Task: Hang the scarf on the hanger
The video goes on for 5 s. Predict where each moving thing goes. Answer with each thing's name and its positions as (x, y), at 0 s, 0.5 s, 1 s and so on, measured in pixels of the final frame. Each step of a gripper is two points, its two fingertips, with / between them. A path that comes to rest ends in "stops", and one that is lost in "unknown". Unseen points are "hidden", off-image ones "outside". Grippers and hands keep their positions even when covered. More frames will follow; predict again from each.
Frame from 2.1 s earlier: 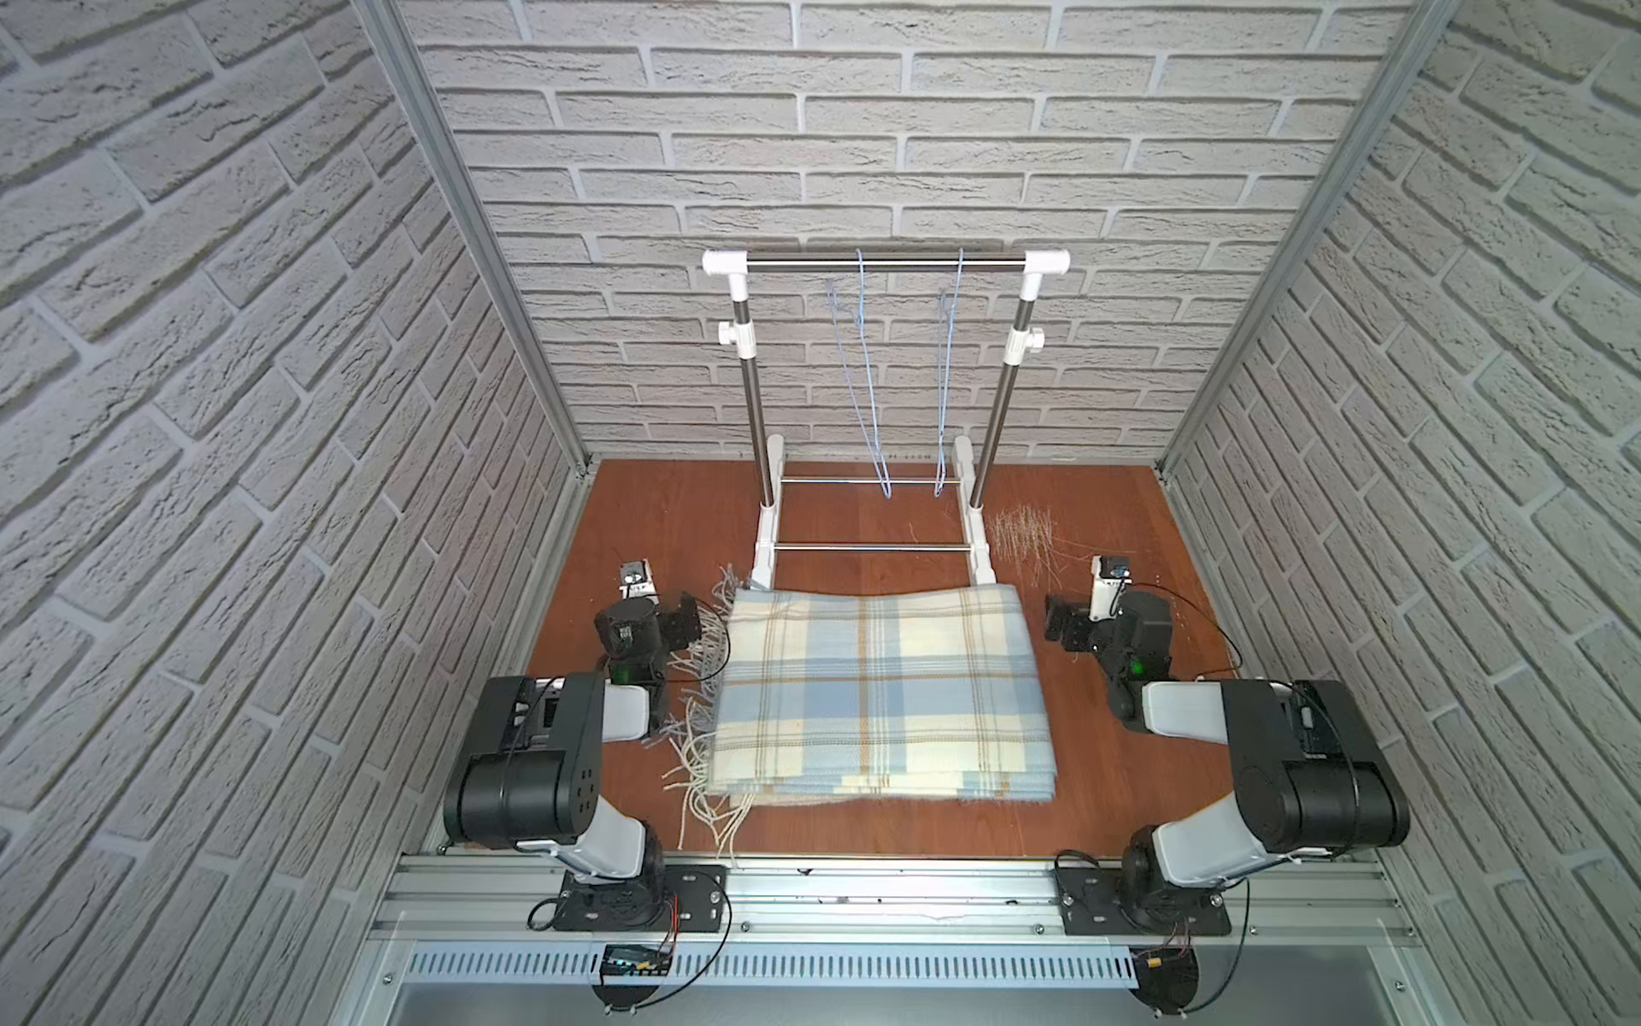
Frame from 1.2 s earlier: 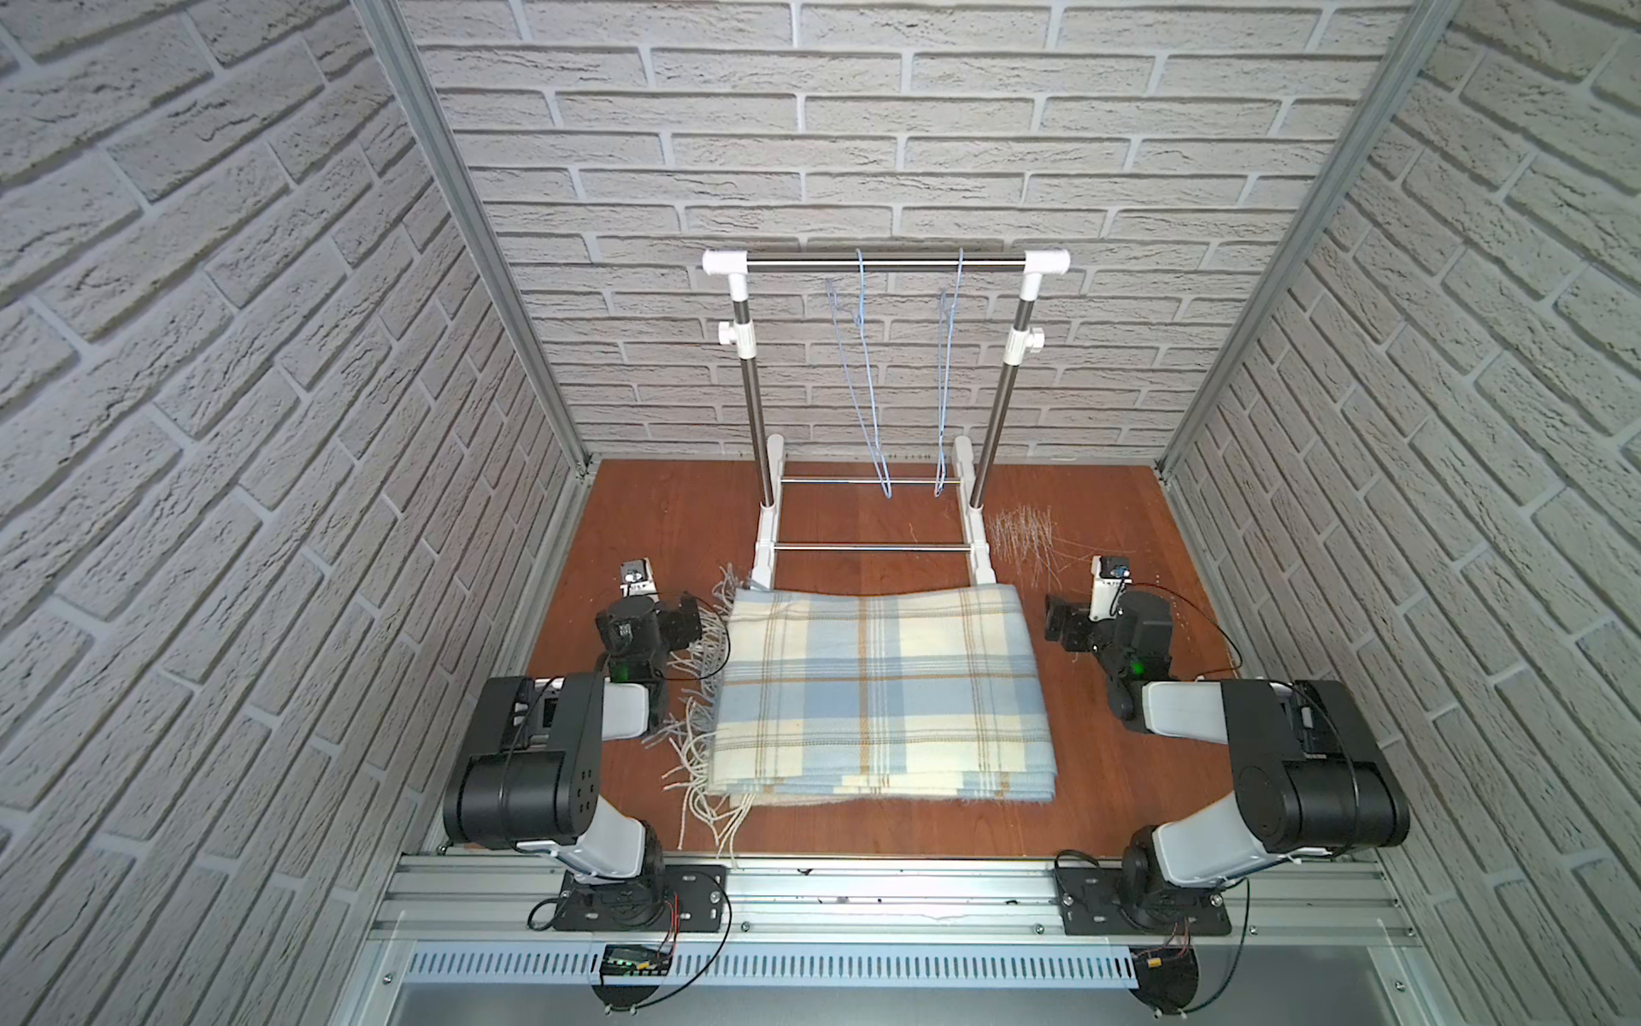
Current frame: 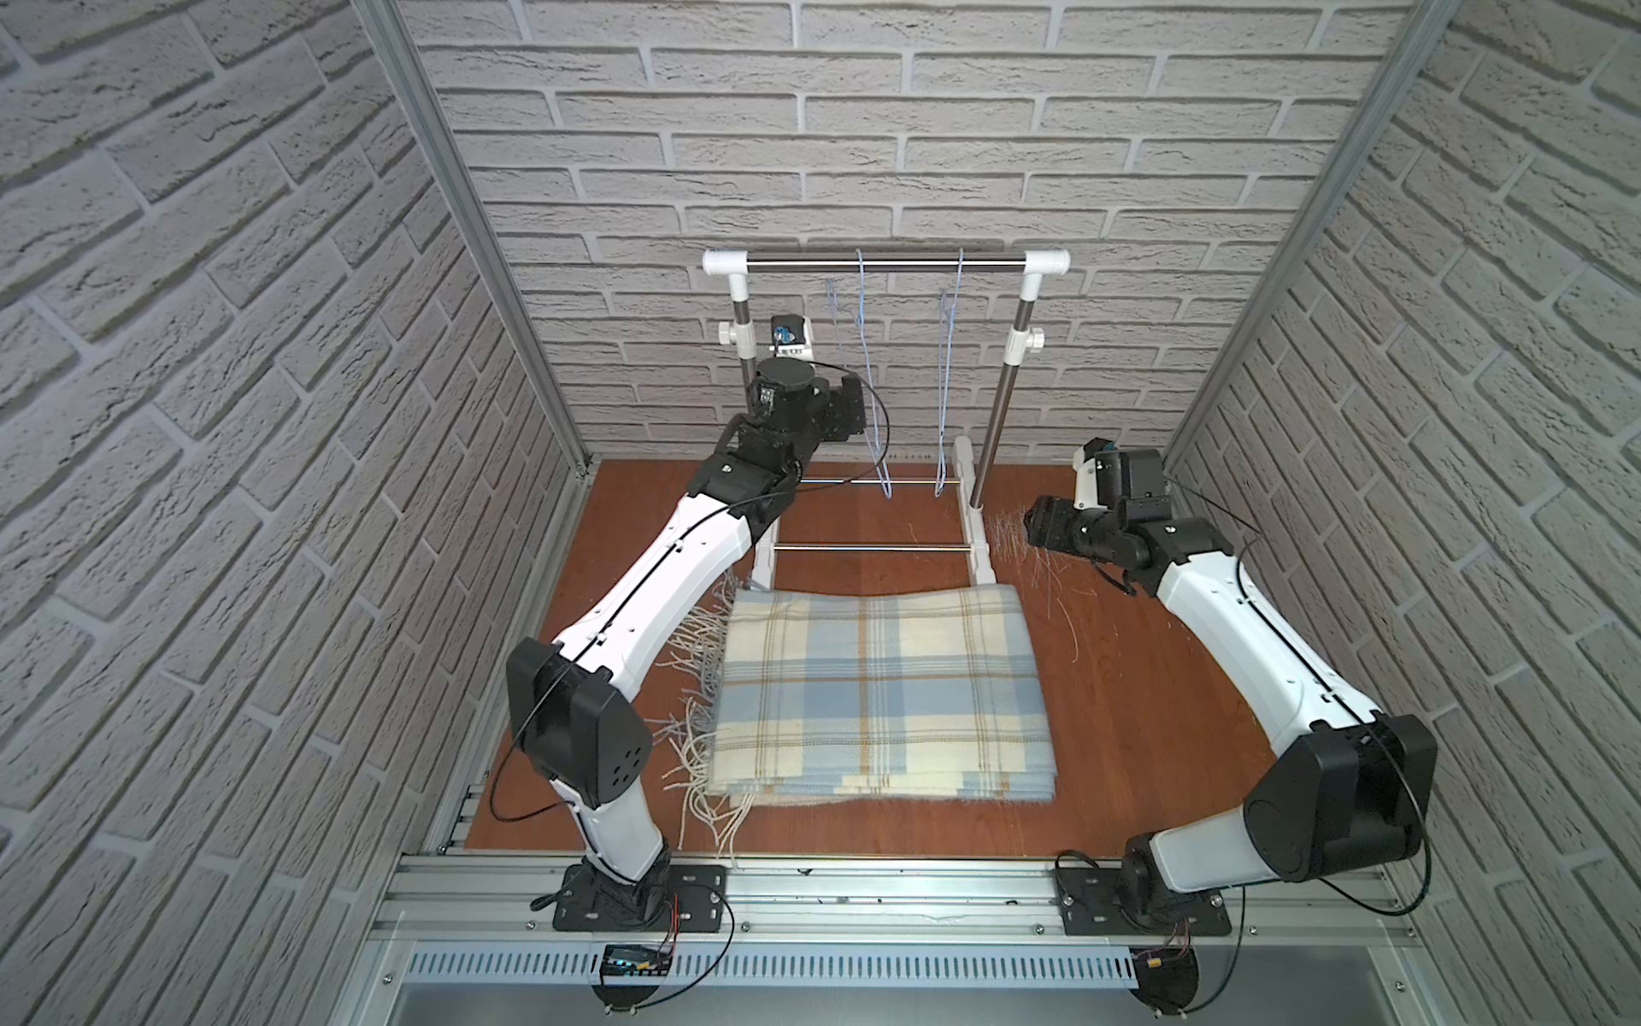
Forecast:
light blue wire hanger: (869, 385) (873, 384) (871, 383) (861, 376) (851, 351) (846, 433) (847, 538) (856, 628) (849, 662) (826, 667) (828, 667)
robot's left gripper: (791, 382)/(854, 379) (800, 379)/(862, 373) (835, 346)/(903, 340) (859, 369)/(860, 369) (858, 343)/(860, 343) (847, 422)/(850, 422) (852, 561)/(853, 560) (866, 619)/(868, 618) (848, 668)/(849, 668) stops
robot's right gripper: (1024, 517)/(1068, 527) (1024, 519)/(1068, 527) (1019, 520)/(1064, 528) (1023, 517)/(1067, 525) (1020, 521)/(1061, 528) (1023, 535)/(1065, 542) (1015, 637)/(1048, 649) (1013, 671)/(1042, 684) (1021, 678)/(1023, 679) (1025, 669)/(1027, 669) (946, 645)/(948, 645)

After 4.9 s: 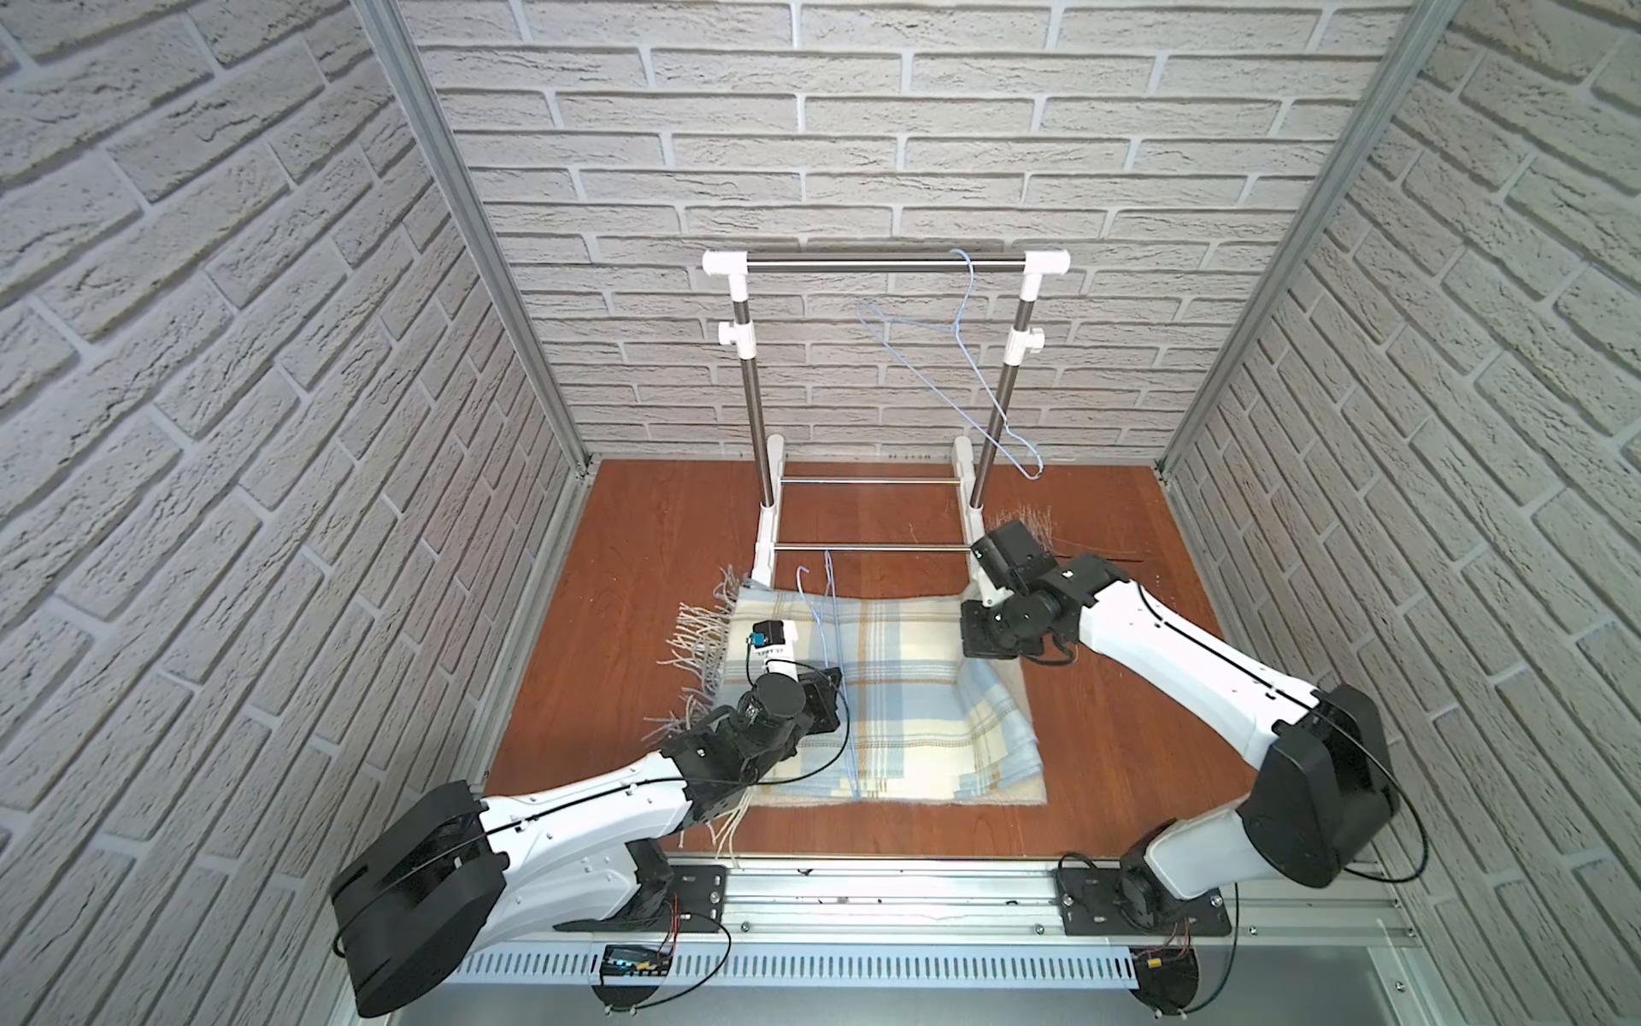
blue and cream plaid scarf: (867, 698) (816, 698) (808, 698) stops
light blue wire hanger: (828, 667) (828, 667) (831, 667) (844, 667) (848, 667) (849, 667) (854, 667) (854, 667) (856, 669) (859, 673) (865, 686)
robot's left gripper: (836, 673)/(838, 673) (838, 675)/(839, 675) (844, 677)/(847, 676) (854, 673)/(856, 673) (861, 673)/(862, 673) (858, 676)/(859, 676) (772, 671)/(803, 661) (784, 669)/(820, 655) (798, 669)/(829, 657) (828, 643)/(829, 642) (741, 649)/(742, 648)
robot's right gripper: (968, 646)/(971, 646) (827, 656)/(829, 656) (812, 657)/(818, 659) (861, 636)/(883, 637) (843, 652)/(868, 647) (832, 635)/(834, 634) (845, 628)/(848, 628) (849, 630)/(852, 630) (852, 632)/(855, 632) (858, 638)/(861, 637) (876, 648)/(879, 648)

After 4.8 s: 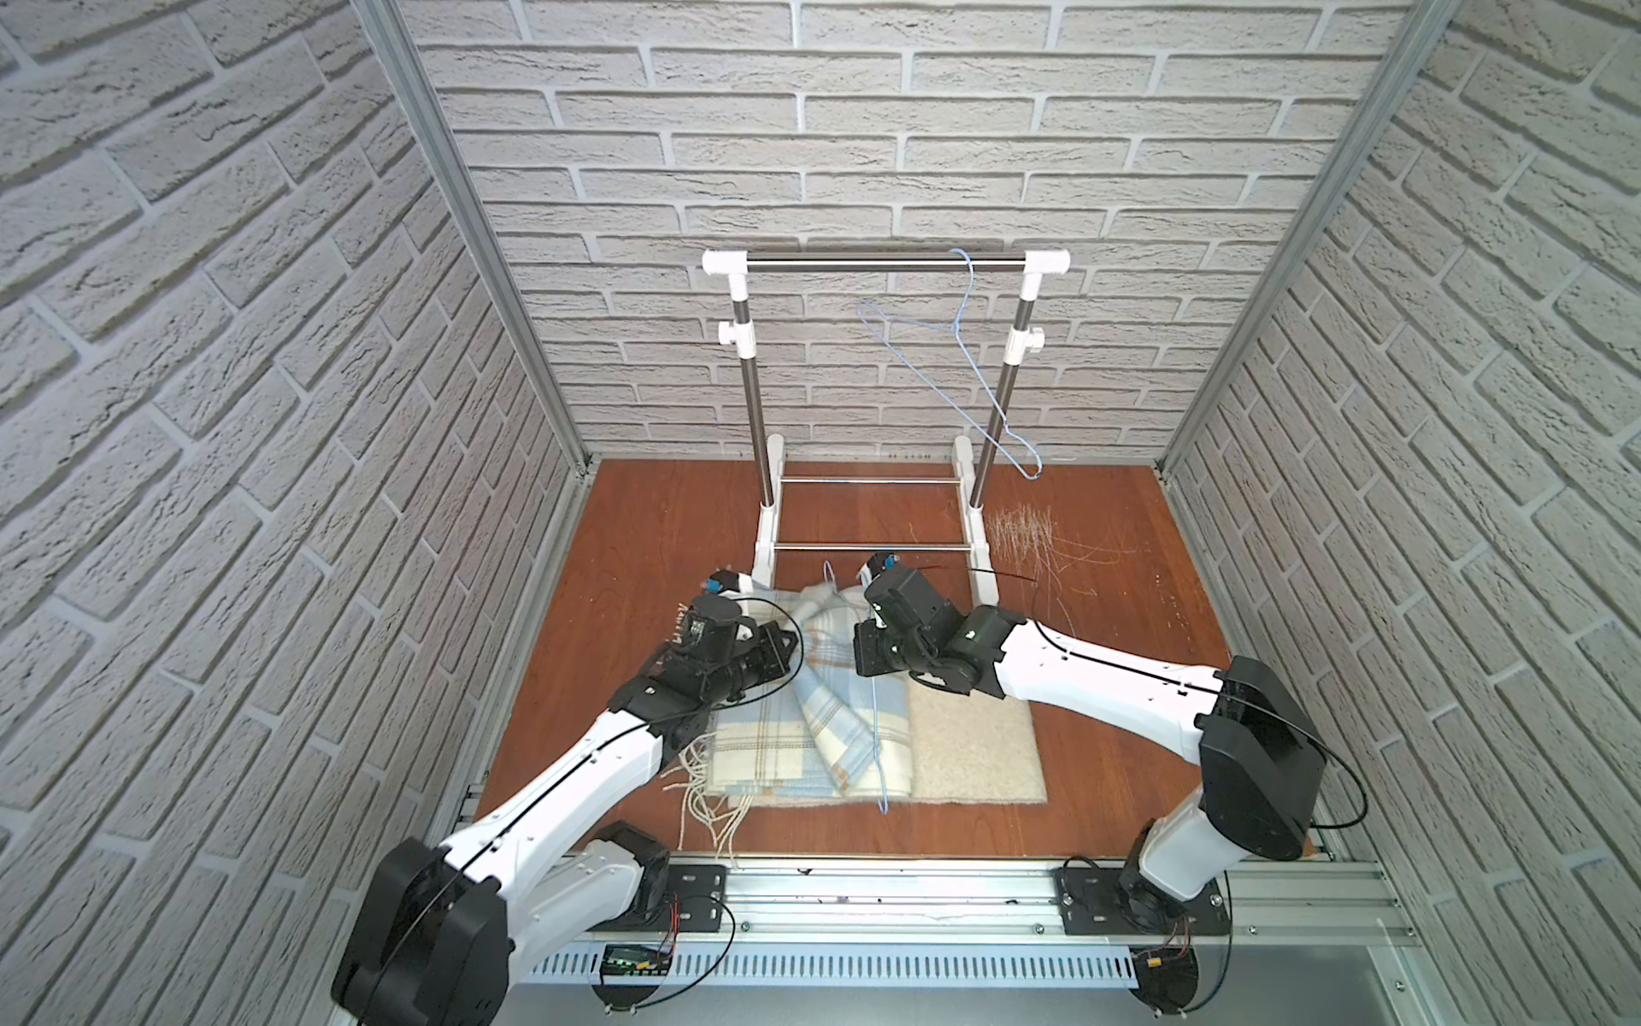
blue and cream plaid scarf: (805, 698) (792, 698) (794, 698) (803, 704) (810, 705) (804, 695) (821, 675) (843, 624) (860, 592) stops
plain beige scarf: (892, 711) (892, 711) (903, 713) (909, 713) (915, 713) (922, 713) stops
light blue wire hanger: (862, 682) (870, 691) (890, 703) (897, 701) (897, 694) (891, 678) (881, 642) (880, 592) (887, 565) stops
robot's left gripper: (791, 639)/(793, 639) (718, 657)/(719, 656) (706, 659)/(708, 658) (698, 656)/(731, 637) (785, 752)/(813, 742) (756, 779)/(787, 765) (737, 656)/(773, 642) (824, 604)/(866, 598) (866, 601)/(912, 599) (867, 590)/(902, 587) (890, 578)/(892, 578)
robot's right gripper: (858, 642)/(861, 641) (877, 654)/(879, 654) (901, 659)/(904, 659) (897, 661)/(899, 661) (892, 648)/(895, 648) (884, 626)/(886, 626) (845, 592)/(848, 591) (865, 541)/(869, 540) (863, 526)/(866, 525) (864, 523)/(867, 522) (860, 511)/(863, 511)

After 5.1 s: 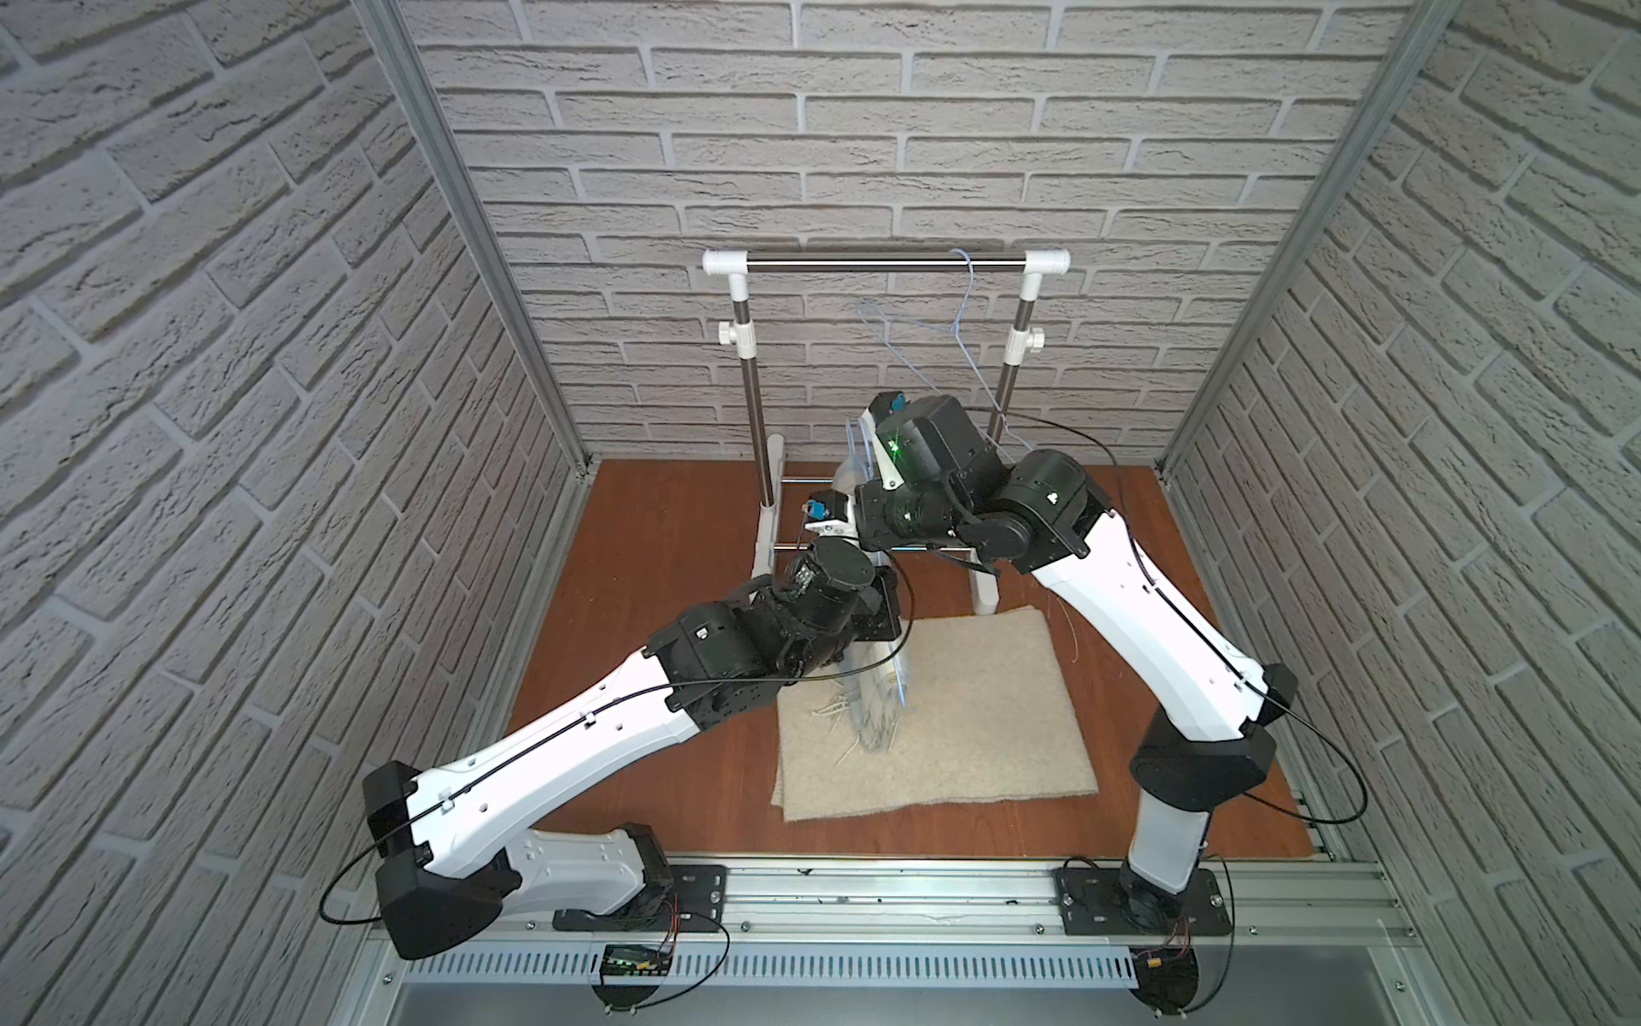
blue and cream plaid scarf: (867, 587) (841, 590) (790, 516) (813, 449) (813, 452) (813, 455) (813, 457) (813, 457) (813, 457) (854, 454) (797, 461)
light blue wire hanger: (885, 551) (831, 513) (795, 403) (800, 362) (800, 373) (801, 381) (803, 382) (805, 382) (805, 382) (844, 362) (803, 377)
light blue wire hanger: (959, 372) (959, 372) (959, 372) (959, 372) (959, 372) (959, 372) (958, 369) (956, 362) (969, 323) stops
robot's left gripper: (889, 576)/(892, 576) (835, 531)/(837, 531) (808, 434)/(811, 433) (801, 385)/(803, 384) (811, 391)/(813, 391) (782, 388)/(837, 381) (758, 389)/(822, 382) (725, 428)/(789, 416) (690, 453)/(750, 431) (830, 465)/(884, 455) (772, 479)/(829, 463)
robot's right gripper: (860, 510)/(863, 509) (858, 484)/(916, 474) (974, 480)/(1034, 476) (989, 480)/(1043, 483) (982, 472)/(1033, 476) (977, 417)/(1032, 417) (969, 424)/(997, 422) (977, 422)/(980, 422) (985, 388)/(988, 388) stops

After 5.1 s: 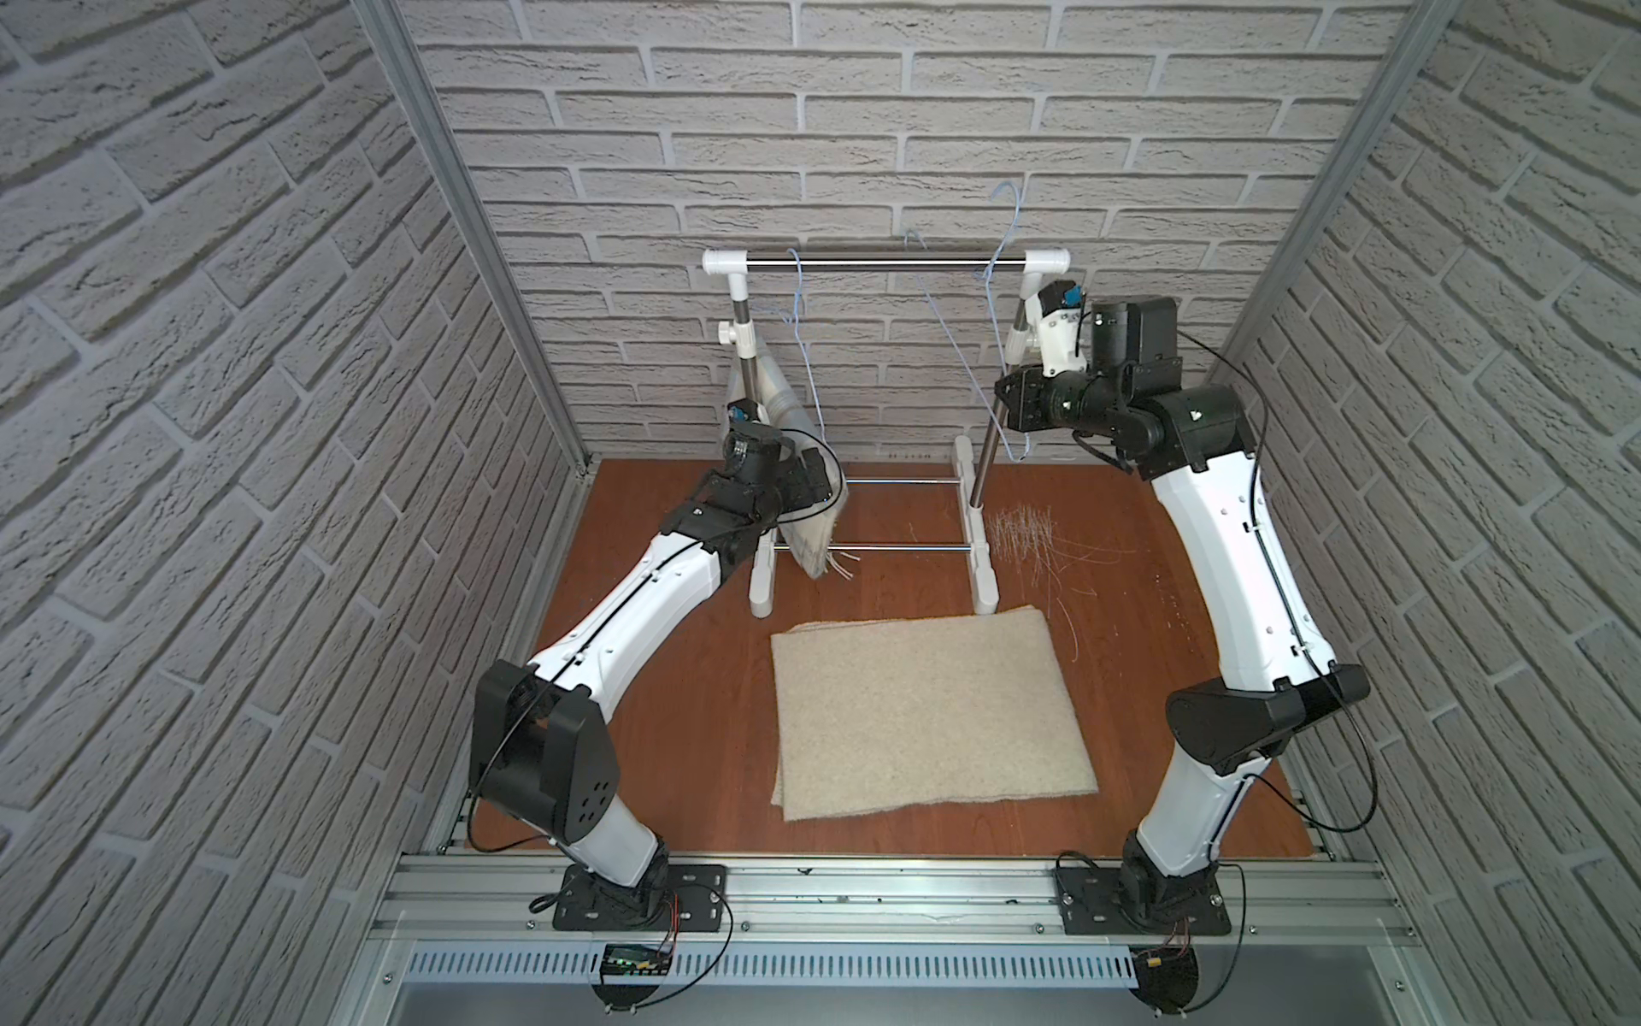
light blue wire hanger: (980, 323) (987, 316) (956, 385) (944, 444) (940, 477) (943, 501) (937, 542) (906, 683) (894, 702) stops
robot's left gripper: (764, 480)/(822, 463) (749, 452)/(812, 435) (841, 441)/(902, 428) (901, 451)/(950, 430) (931, 463)/(954, 452) (943, 464)/(947, 462) (920, 516)/(923, 515) (887, 651)/(889, 650) (870, 678)/(873, 677) stops
robot's right gripper: (1000, 387)/(1003, 387) (1005, 378)/(1009, 378) (988, 449)/(991, 447) (990, 523)/(994, 521) (990, 542)/(994, 540) (996, 565)/(1000, 563) (978, 598)/(1040, 566) (1060, 651)/(1119, 669) (1038, 687)/(1090, 705) (1037, 692)/(1072, 703) (1003, 673)/(1006, 674)

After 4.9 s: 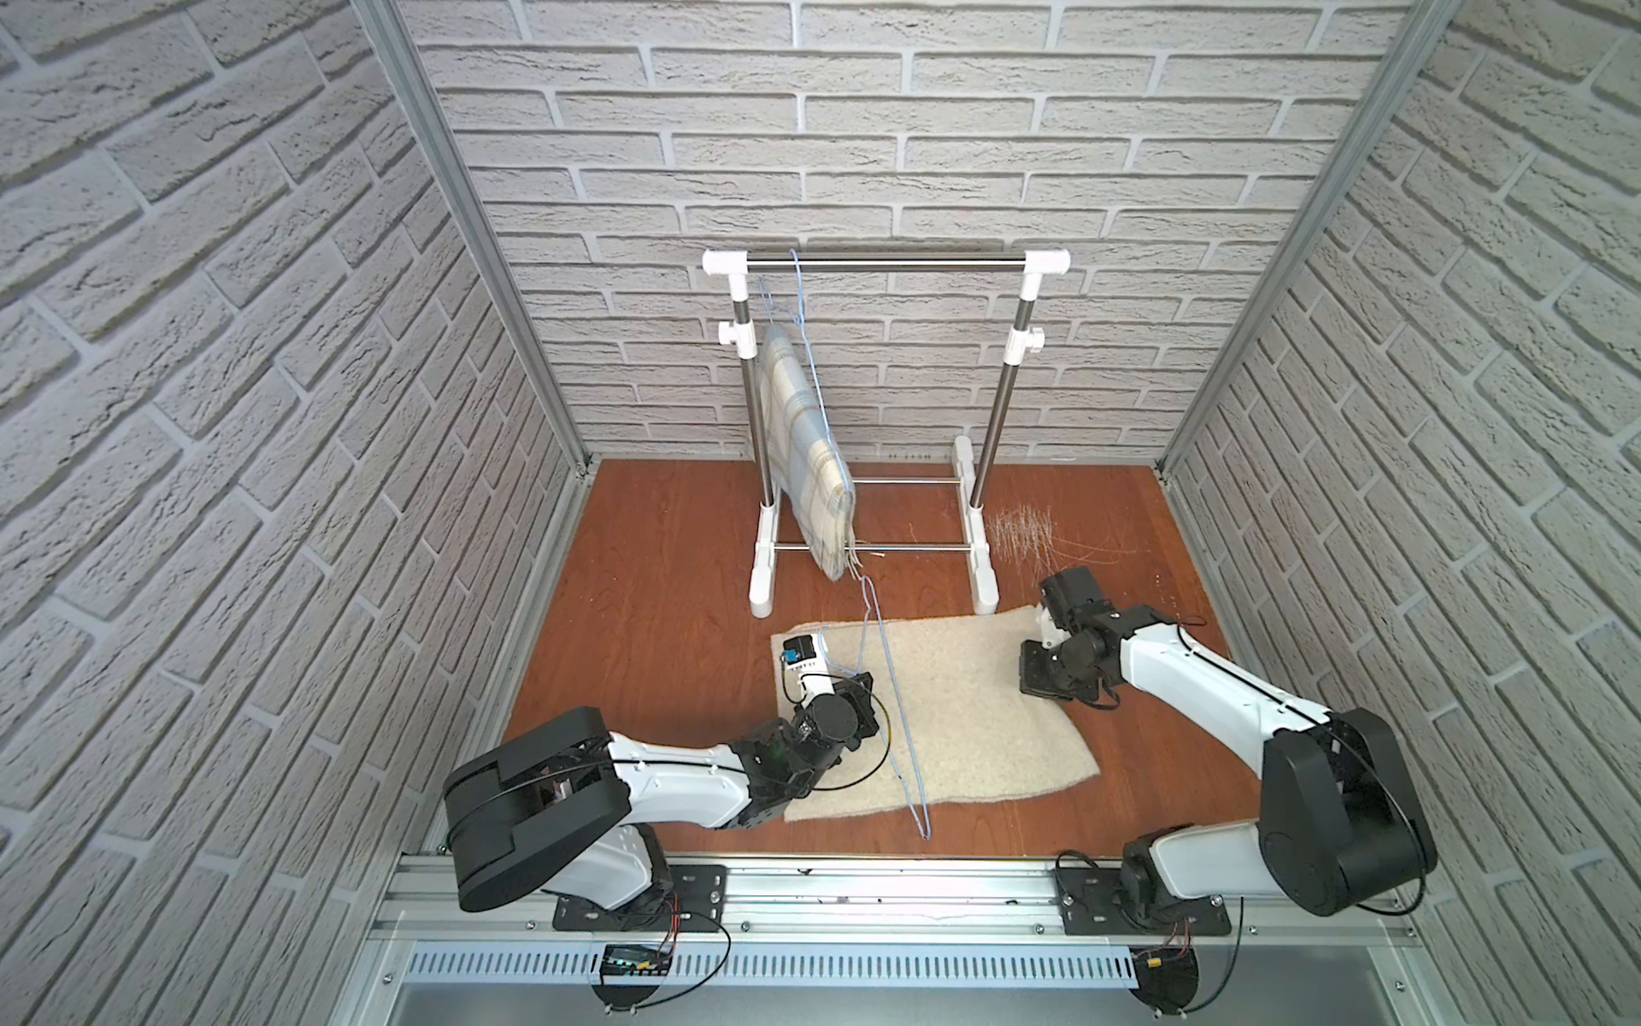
plain beige scarf: (926, 716) (891, 717) stops
robot's left gripper: (866, 678)/(868, 678) (870, 677)/(872, 677) (867, 677)/(870, 676) (873, 673)/(876, 672) (876, 672)/(879, 672) (877, 672)/(880, 671) (871, 669)/(874, 668) (861, 672)/(866, 671) (816, 662)/(857, 651) (830, 681)/(874, 667) (860, 676)/(895, 660)
robot's right gripper: (1027, 686)/(1030, 687) (872, 696)/(875, 696) (885, 666)/(906, 667) (891, 712)/(908, 705) (885, 713)/(901, 706) (881, 711)/(895, 705) (872, 708)/(877, 706) (865, 708)/(868, 707) (887, 693)/(891, 692) (911, 697)/(914, 696) (921, 694)/(924, 693)

